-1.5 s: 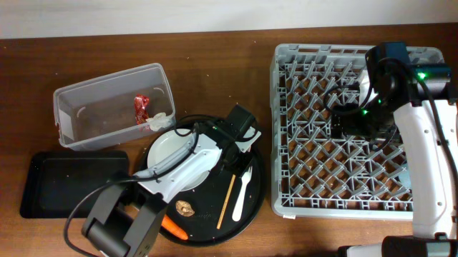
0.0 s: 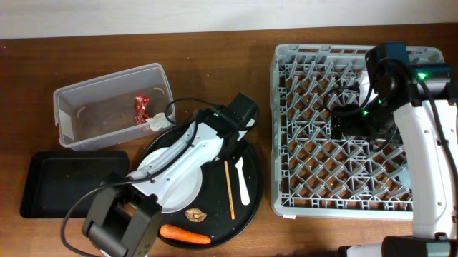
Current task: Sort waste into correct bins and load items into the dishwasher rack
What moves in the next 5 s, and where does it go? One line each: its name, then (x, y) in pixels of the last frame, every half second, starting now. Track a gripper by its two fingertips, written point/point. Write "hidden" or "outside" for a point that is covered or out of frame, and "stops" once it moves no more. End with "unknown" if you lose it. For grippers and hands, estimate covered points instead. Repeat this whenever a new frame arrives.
pink bowl: hidden hidden (116, 172) (116, 168) (113, 160) (106, 158) (94, 160) (89, 152) (84, 144) (90, 141) (98, 140)
rice and food scraps: hidden hidden (115, 176) (110, 182) (106, 187) (105, 188) (102, 186) (97, 188) stops
robot's left gripper: (227, 149)/(227, 149) (184, 147)/(184, 147) (134, 159)/(134, 159) (115, 157)/(115, 157) (114, 151)/(114, 151) (100, 153)/(100, 153) (91, 154)/(91, 154) (86, 151)/(86, 151) (82, 146)/(82, 146) stops

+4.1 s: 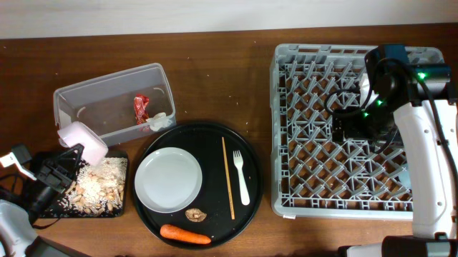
pink bowl: (83, 143) (92, 141) (100, 139) (125, 141) (176, 149) (217, 155) (217, 158) (217, 158) (217, 158) (255, 127) (325, 82)
robot's left gripper: (81, 146)/(81, 146) (81, 146)/(81, 146) (81, 146)/(81, 146) (136, 135)/(136, 135) (211, 148)/(211, 148) (227, 159)/(232, 162) (185, 144)/(200, 149) (110, 165)/(128, 157) stops
robot's right gripper: (335, 139)/(376, 143) (335, 140)/(376, 144) (335, 140)/(376, 144) (335, 141)/(376, 145) (331, 141)/(373, 146) (331, 141)/(373, 146) (323, 136)/(362, 140) (244, 144)/(276, 134) (228, 159)/(246, 155) (243, 152)/(244, 152) (353, 89)/(353, 89)

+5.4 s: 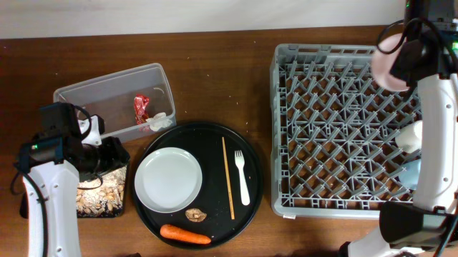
pink bowl: (398, 63) (398, 79) (383, 80) (376, 77) (365, 78) (369, 79) (374, 81) (376, 81) (379, 83) (345, 68) (296, 95)
robot's right gripper: (430, 74)/(431, 74) (423, 82)/(423, 82) (395, 87)/(398, 88) (383, 100)/(390, 100) (390, 104)/(390, 104) (394, 88)/(400, 90) (359, 77)/(382, 77) (344, 74)/(366, 73) (354, 81)/(358, 81) (339, 70)/(339, 70) (314, 49)/(314, 48)

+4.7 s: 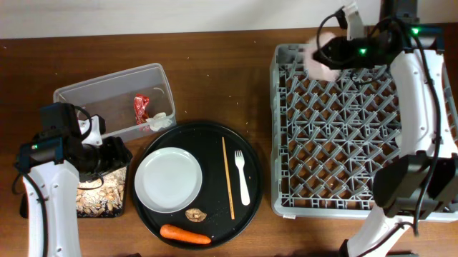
pink bowl: (322, 57) (279, 120) (249, 148) (239, 158) (239, 158) (239, 158) (239, 158) (240, 162) (244, 146) (315, 91) (400, 75)
robot's right gripper: (312, 56)/(312, 56) (312, 58)/(312, 58) (318, 79)/(319, 81) (285, 122)/(293, 119) (254, 145)/(269, 135) (247, 160)/(258, 150) (250, 154)/(258, 146) (255, 154)/(257, 152) (262, 140)/(263, 140) (354, 80)/(354, 80) (445, 66)/(445, 66)

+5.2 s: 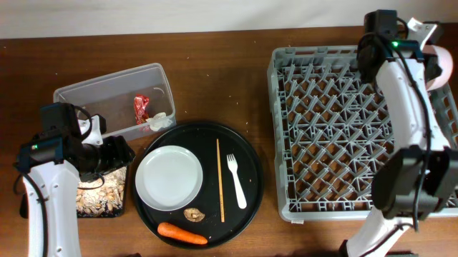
pink bowl: (434, 68) (417, 77) (411, 78) hidden (385, 104) (385, 104) (384, 107) stops
light grey plate: (169, 178) (169, 178) (169, 178) (169, 178) (169, 178) (169, 178) (169, 178) (169, 178) (169, 180) (168, 186) (198, 143)
orange carrot: (182, 233) (182, 233) (182, 233) (182, 233) (182, 233) (182, 233) (182, 233) (182, 233) (183, 234) (185, 235) (192, 237)
robot's left gripper: (111, 166)/(134, 154) (111, 166)/(134, 154) (111, 165)/(134, 154) (111, 164)/(134, 153) (111, 164)/(134, 153) (111, 164)/(134, 153) (111, 165)/(134, 154) (96, 177)/(122, 162) (81, 186)/(107, 166) stops
robot's right gripper: (438, 72)/(439, 73) (424, 82)/(424, 82) (413, 94)/(413, 94) (375, 113)/(389, 115) (352, 127)/(358, 127) (297, 172)/(300, 172) (286, 174)/(292, 174) (239, 150)/(269, 137) (193, 176)/(210, 164) (198, 174)/(198, 173) (219, 134)/(220, 134)

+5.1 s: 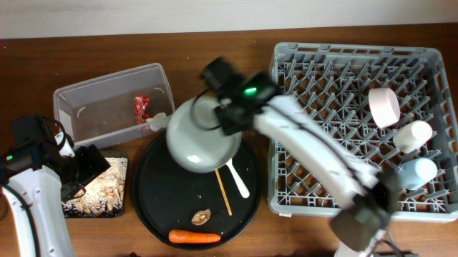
light grey plate: (204, 134) (354, 82) (349, 89) hidden (331, 96) stops
orange carrot: (194, 237) (194, 237) (194, 237) (194, 237) (194, 237) (194, 237) (194, 237) (194, 237) (192, 238) (184, 237) (178, 235)
brown walnut shell: (201, 217) (201, 217) (201, 217) (201, 217) (201, 217) (201, 217) (201, 217) (201, 217) (199, 218) (194, 219) (190, 218)
robot's right gripper: (240, 118)/(240, 118) (392, 77)/(392, 77) (381, 86)/(382, 86) (329, 97)/(343, 97) (295, 108)/(319, 105) (230, 158)/(248, 147) (218, 159)/(236, 149) (220, 160)/(236, 153) (225, 161)/(234, 157) (229, 163)/(238, 161) (248, 137)/(258, 134)

